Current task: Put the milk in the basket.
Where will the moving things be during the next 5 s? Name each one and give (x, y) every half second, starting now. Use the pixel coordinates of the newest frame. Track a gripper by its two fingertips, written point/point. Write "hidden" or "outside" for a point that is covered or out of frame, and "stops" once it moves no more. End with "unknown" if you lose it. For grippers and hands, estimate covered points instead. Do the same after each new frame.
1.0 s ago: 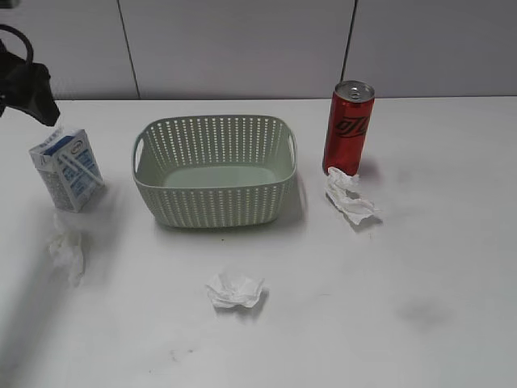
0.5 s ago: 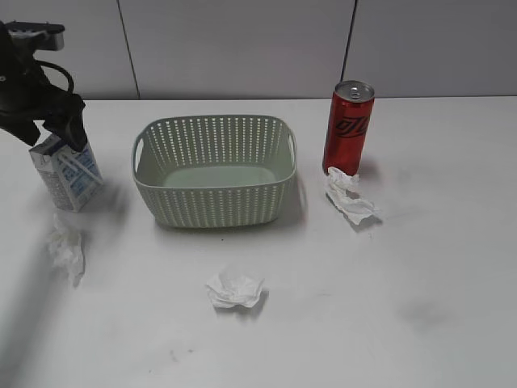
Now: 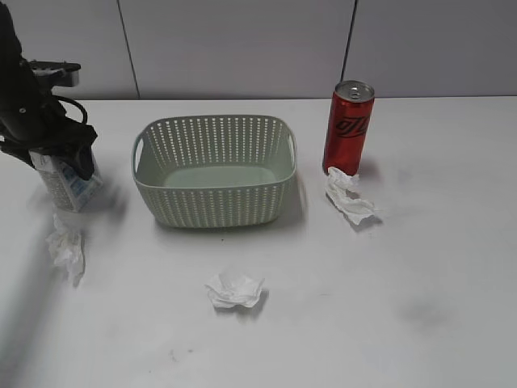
blue and white milk carton: (67, 169) (55, 150) (42, 130) (106, 125) (169, 119) (198, 129) (202, 150) (206, 162) stops
robot's left gripper: (59, 169)/(94, 177) (67, 174)/(88, 178) (42, 129)/(65, 133) (69, 56)/(93, 62) (187, 87)/(209, 98) (214, 142)/(232, 152) (214, 169)/(231, 181) (206, 165)/(239, 186) (191, 97)/(229, 120) (127, 28)/(172, 52) outside/(18, 94)

